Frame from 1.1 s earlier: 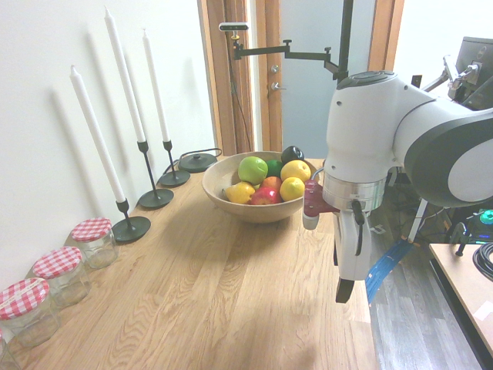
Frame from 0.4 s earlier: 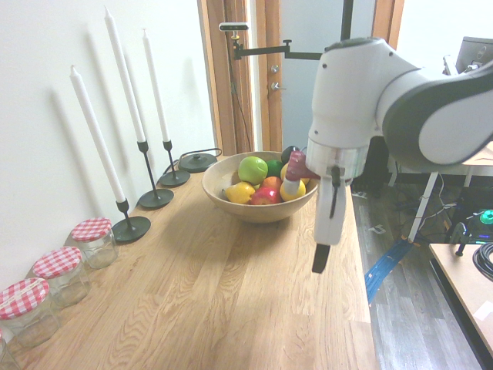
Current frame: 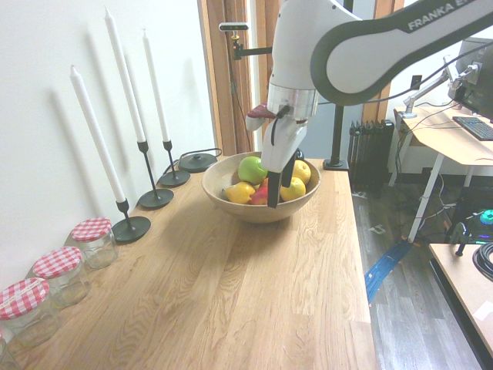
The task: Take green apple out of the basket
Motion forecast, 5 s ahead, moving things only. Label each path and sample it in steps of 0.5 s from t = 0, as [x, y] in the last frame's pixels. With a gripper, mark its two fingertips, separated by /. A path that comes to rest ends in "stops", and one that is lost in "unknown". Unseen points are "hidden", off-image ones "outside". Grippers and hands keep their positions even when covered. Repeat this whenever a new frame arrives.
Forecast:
green apple: [253, 170] [253, 170] [253, 170] [257, 170] [257, 169] [255, 164] [234, 150] [208, 169] [206, 225] [218, 247] [222, 255]
gripper: [287, 188]/[276, 207] [275, 151]/[260, 162] [271, 143]/[256, 151] [262, 161]/[247, 170] [262, 167]/[247, 176] [261, 167]/[248, 174] [241, 140]/[228, 146] [202, 155]/[186, 168] [209, 216]/[196, 238] [220, 240]/[208, 262] [223, 242]/[211, 264]

